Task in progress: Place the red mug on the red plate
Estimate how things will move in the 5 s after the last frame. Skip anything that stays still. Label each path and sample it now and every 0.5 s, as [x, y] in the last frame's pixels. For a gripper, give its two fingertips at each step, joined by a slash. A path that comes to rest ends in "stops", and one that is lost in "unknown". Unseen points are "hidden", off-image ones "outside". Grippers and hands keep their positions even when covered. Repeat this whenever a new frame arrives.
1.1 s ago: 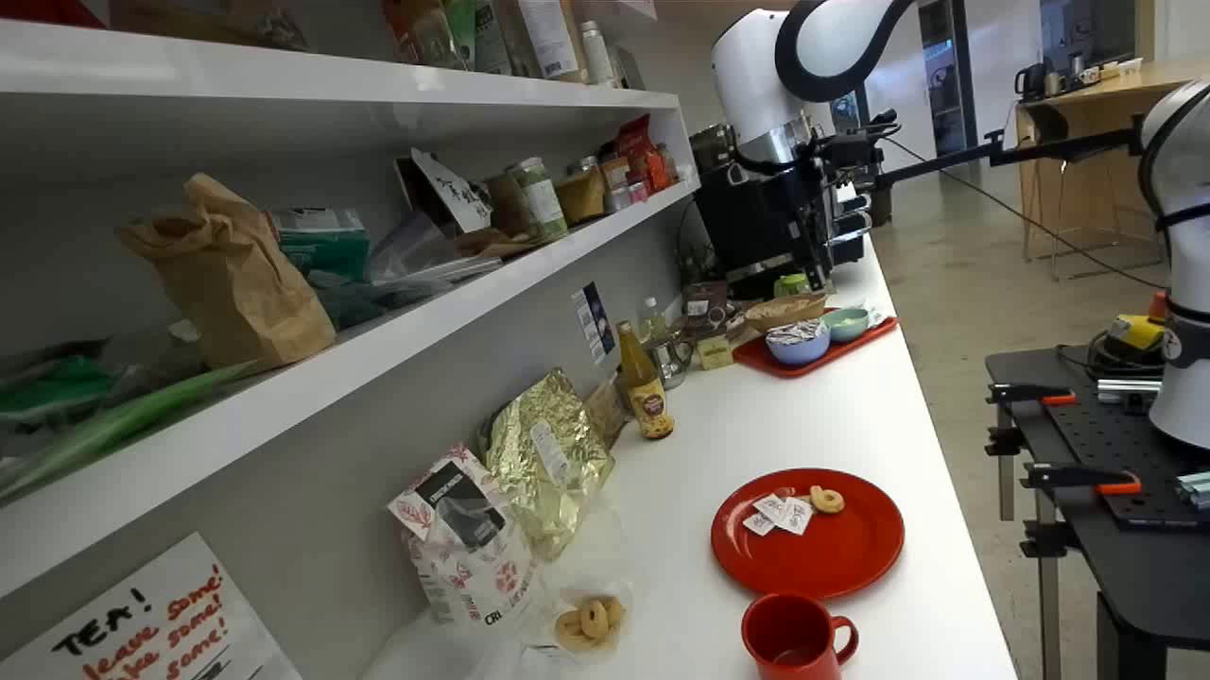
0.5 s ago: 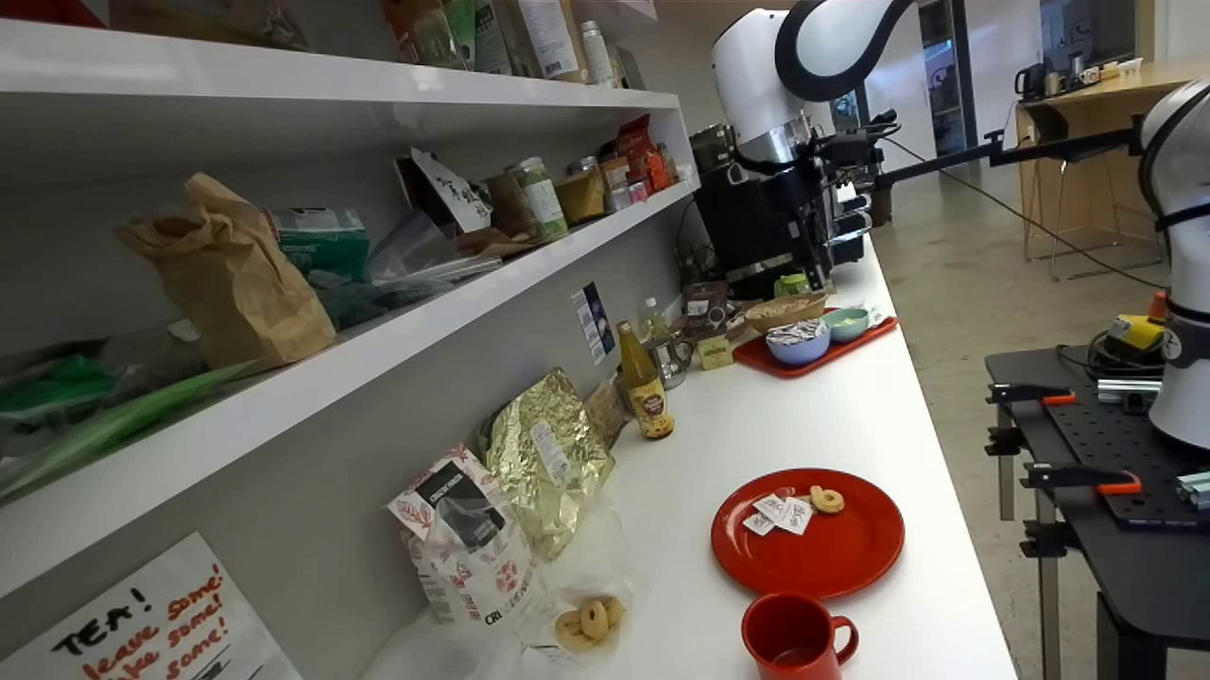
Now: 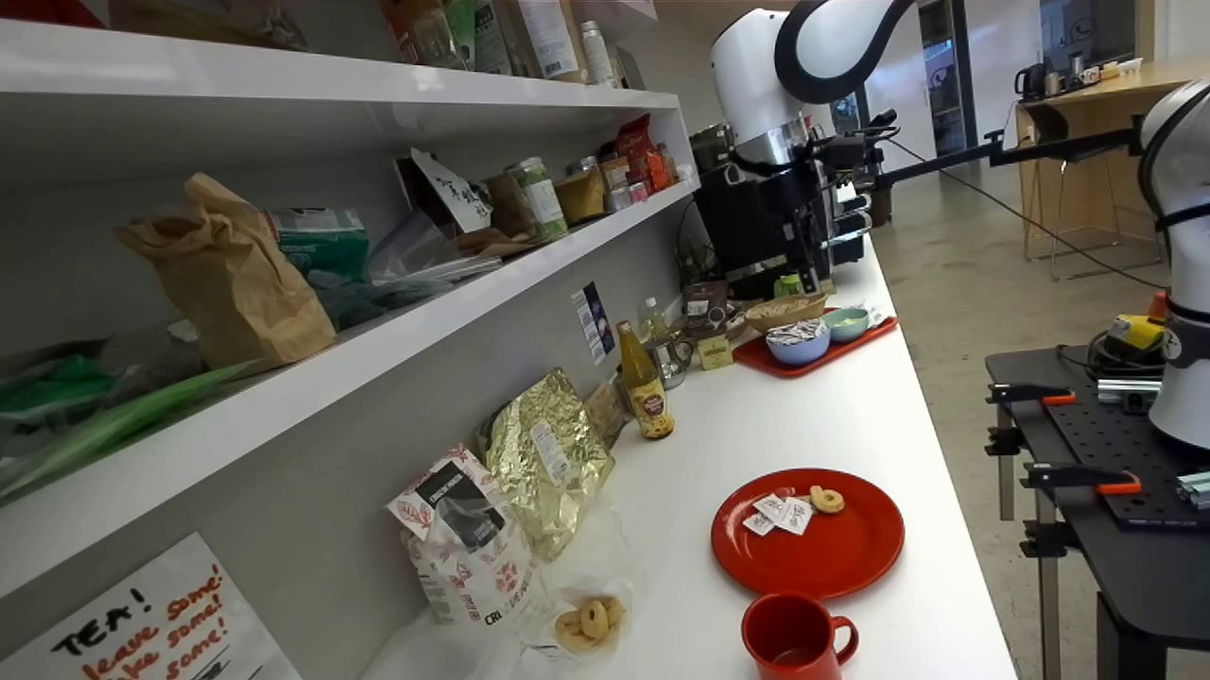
red mug: [796, 648] [796, 648] [796, 648] [796, 648] [796, 648] [796, 648] [796, 648] [796, 648] [797, 644] [798, 636] [740, 606]
gripper: [818, 274]/[811, 295] [746, 317]/[729, 340] [699, 404]/[682, 438] [701, 487]/[688, 536] [730, 523]/[724, 580] [757, 527]/[756, 587] [764, 533]/[766, 595] [782, 548]/[787, 612] [789, 567]/[793, 609] [791, 585]/[791, 591] [746, 568]/[746, 573]

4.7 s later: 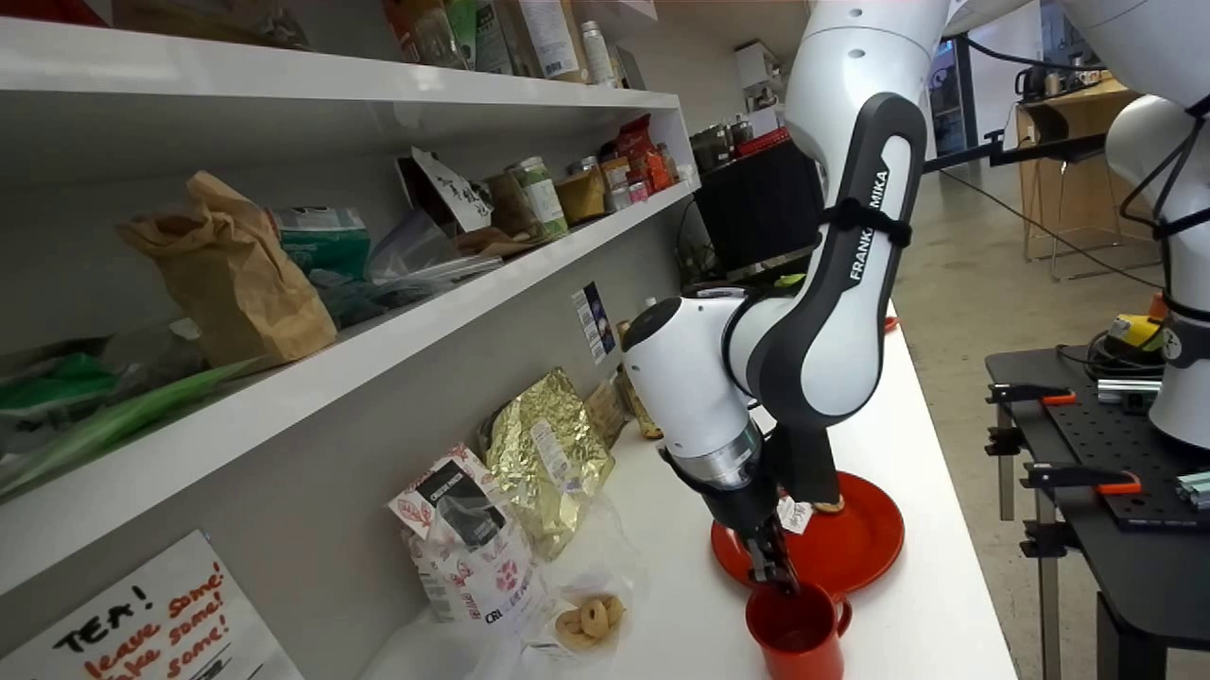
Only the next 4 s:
red mug: [798, 633] [711, 593] [684, 563] [703, 533] [738, 529] [774, 531] [786, 536] stops
gripper: [788, 583]/[789, 589] [712, 551]/[711, 556] [683, 519]/[682, 523] [706, 498]/[705, 502] [724, 465]/[722, 469] [773, 495]/[772, 499] [784, 498]/[783, 502] [787, 490]/[784, 509] [781, 474]/[775, 510]

